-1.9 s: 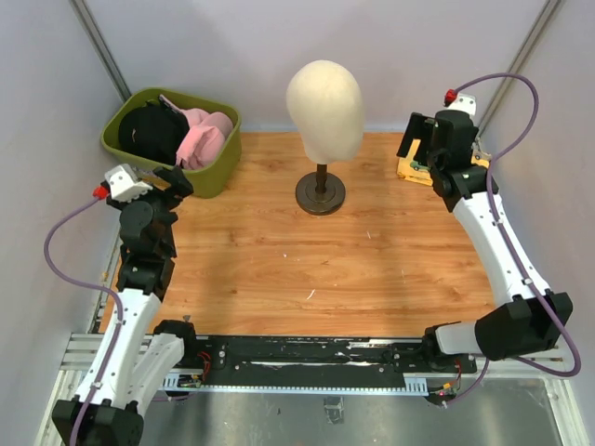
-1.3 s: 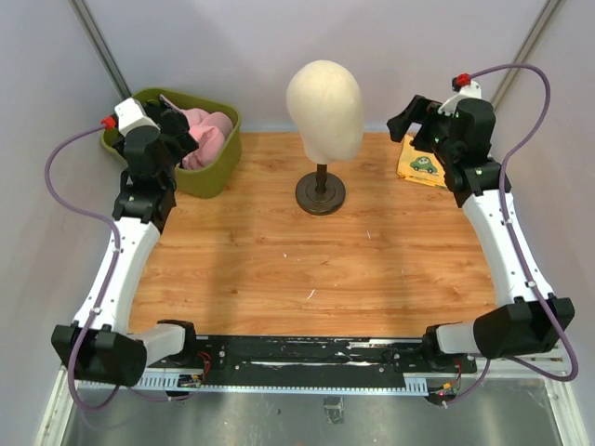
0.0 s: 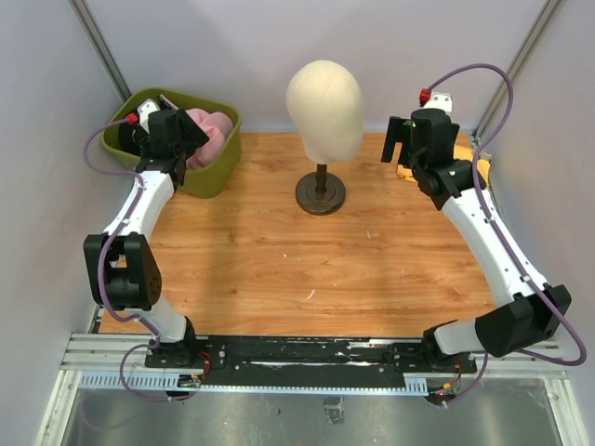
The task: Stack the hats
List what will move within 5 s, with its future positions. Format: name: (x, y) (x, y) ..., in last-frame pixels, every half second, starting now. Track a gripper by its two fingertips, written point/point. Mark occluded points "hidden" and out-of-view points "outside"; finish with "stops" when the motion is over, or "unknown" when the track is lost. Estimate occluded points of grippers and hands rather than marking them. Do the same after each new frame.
pink cap with white logo: (203, 138) (203, 138) (203, 132) (195, 117) (215, 89) (253, 92) (292, 110) (302, 115) (305, 119) (305, 109) (308, 107)
robot's left gripper: (176, 152)/(199, 133) (188, 144)/(195, 138) (185, 127)/(186, 127) (183, 87)/(183, 86) (202, 54)/(202, 54) (234, 48)/(234, 48) (275, 72)/(275, 72) (288, 77)/(288, 77) (292, 82)/(292, 82) (299, 72)/(299, 71) (273, 55)/(273, 54)
robot's right gripper: (391, 146)/(428, 152) (386, 147)/(424, 151) (385, 147)/(424, 149) (388, 135)/(430, 136) (379, 116)/(422, 109) (357, 117)/(394, 104) (361, 115)/(385, 103) (359, 121)/(372, 107) (353, 122)/(358, 110) (348, 123)/(347, 121) (353, 119)/(353, 119)

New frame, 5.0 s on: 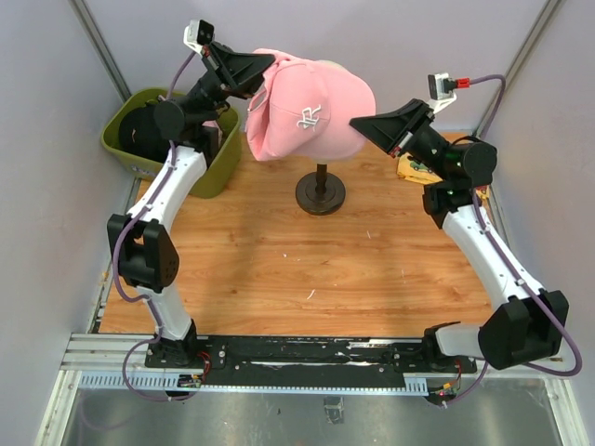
pink cap with white logo: (308, 107) (324, 64) (328, 82) (331, 97) (336, 108) (336, 112) stops
robot's left gripper: (273, 55)/(272, 55) (245, 21)/(240, 16) (253, 50)/(251, 44) (276, 39)/(277, 35) (288, 57)/(291, 53) (297, 72)/(300, 68) (288, 82)/(292, 77) (271, 82)/(275, 75) (227, 76)/(233, 66) (185, 117)/(194, 106) (191, 142)/(199, 132)
robot's right gripper: (353, 119)/(353, 118) (362, 82)/(362, 82) (367, 102)/(367, 102) (372, 117)/(371, 118) (374, 132)/(374, 132) (372, 139)/(372, 139) (371, 139)/(369, 147) (375, 143)/(375, 156) (400, 141)/(407, 155) (411, 163)/(438, 180) (409, 171)/(438, 184)

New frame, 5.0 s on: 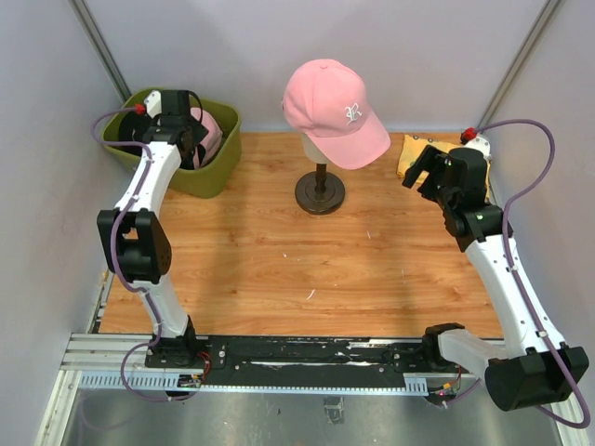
robot's left gripper: (191, 142)/(200, 133) (194, 149)/(203, 140) (193, 148)/(202, 137) (198, 143)/(207, 132) (208, 148)/(215, 140) (207, 149)/(207, 149) (195, 141)/(202, 134) (200, 145)/(207, 138) (202, 148)/(208, 141) (202, 142)/(202, 142) (202, 135)/(202, 135)
robot's right gripper: (409, 171)/(438, 184) (406, 172)/(434, 185) (403, 172)/(432, 184) (401, 171)/(429, 183) (399, 171)/(427, 183) (397, 171)/(425, 182) (395, 172)/(423, 183) (394, 170)/(422, 181) (392, 170)/(420, 181) (391, 169)/(419, 179) (392, 166)/(419, 175)

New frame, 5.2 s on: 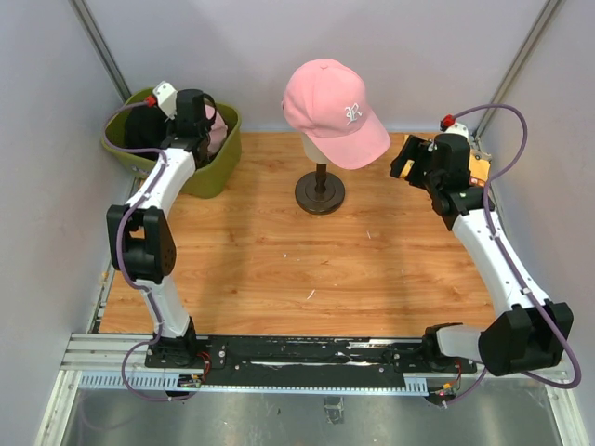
pink cap with buckle strap: (204, 132) (202, 131) (198, 132) (194, 134) (191, 138) (186, 144) (183, 148) (182, 152) (186, 155) (189, 159) (192, 157)
green plastic bin: (173, 142) (173, 142) (173, 142) (173, 142) (173, 142) (173, 145) (172, 148) (172, 150) (173, 153) (175, 155) (180, 159)
black cap: (156, 131) (155, 132) (155, 135) (155, 136) (155, 136) (157, 138) (158, 141) (158, 144) (160, 146) (163, 148) (172, 154)
robot's left gripper: (197, 121)/(197, 121) (193, 110)/(193, 110) (178, 109)/(178, 109) (169, 111)/(169, 111) (169, 117)/(169, 117) (164, 134)/(164, 134) (162, 139)/(162, 139) (162, 142)/(162, 142) (161, 144)/(161, 144) (162, 148)/(163, 145) (163, 152)/(164, 145)
robot's right gripper: (394, 162)/(422, 172) (397, 161)/(426, 171) (387, 145)/(419, 149) (299, 131)/(334, 116) (222, 156)/(250, 132) (203, 175)/(227, 152) (196, 170)/(219, 147) (195, 175)/(215, 155) (201, 166)/(206, 161) (212, 169)/(213, 169) (218, 170)/(219, 169)

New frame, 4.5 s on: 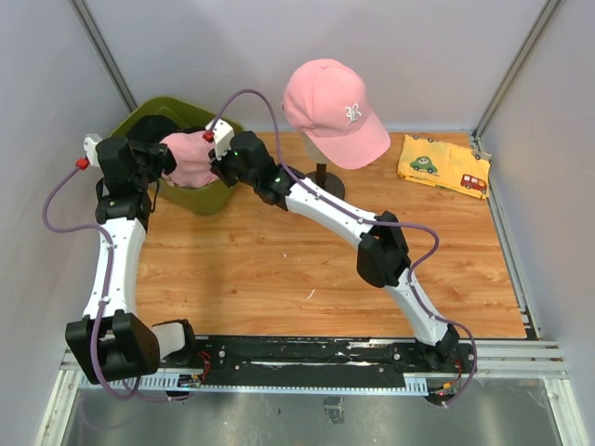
pink cap with buckle strap: (190, 159) (192, 157) (195, 155) (193, 147) (199, 114) (258, 87) (319, 60) (356, 45) (349, 51) (344, 56) (343, 57)
green plastic bin: (175, 155) (181, 159) (187, 163) stops
black cap: (163, 148) (172, 154) (182, 161) stops
robot's left gripper: (162, 148)/(163, 145) (163, 152)/(164, 145) (155, 144)/(156, 135) (145, 133)/(146, 124) (129, 118)/(130, 109) (148, 105)/(150, 98) (219, 65)/(223, 60) (276, 42)/(280, 39) (298, 51)/(302, 49) (308, 63)/(311, 63) (311, 66)/(313, 68)
robot's right gripper: (212, 170)/(213, 169) (219, 171)/(220, 170) (217, 151)/(218, 150) (209, 139)/(211, 138) (224, 92)/(225, 91) (305, 22)/(308, 21) (392, 7)/(395, 7) (405, 10)/(407, 9) (396, 18)/(398, 18) (383, 24)/(385, 24) (383, 25)/(386, 25)

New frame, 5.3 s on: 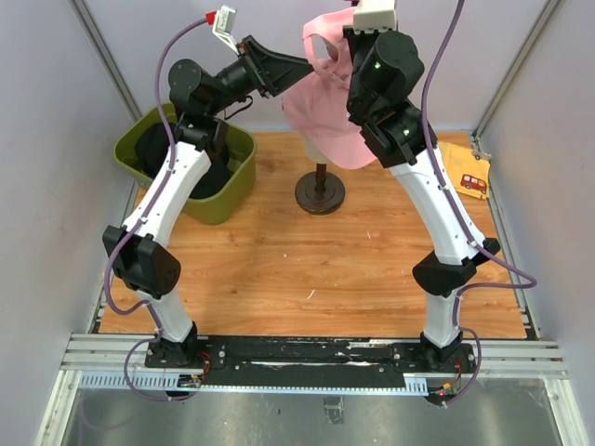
pink cap with white logo: (335, 113) (335, 113) (335, 113) (335, 113) (335, 113) (335, 113) (335, 113) (335, 113) (334, 116) (334, 121) (333, 126)
pink cap with buckle strap: (343, 58) (340, 60) (336, 64) (336, 64) (335, 64) (332, 65) (330, 67) (329, 67) (329, 70) (329, 74) (330, 78)
robot's left gripper: (311, 64)/(313, 66) (323, 62)/(325, 64) (311, 49)/(311, 49) (295, 45)/(295, 45) (289, 45)/(289, 45) (285, 51)/(285, 51) (282, 63)/(282, 63) (280, 66)/(280, 66) (283, 70)/(283, 70) (282, 69)/(282, 69) (282, 65)/(282, 65)
robot's right gripper: (380, 26)/(383, 26) (375, 27)/(377, 27) (376, 33)/(378, 32) (369, 43)/(383, 41) (410, 57)/(440, 58) (409, 98)/(431, 106) (390, 87)/(403, 97) (382, 88)/(390, 100) (378, 83)/(382, 96) (380, 83)/(380, 88) (388, 82)/(389, 84)

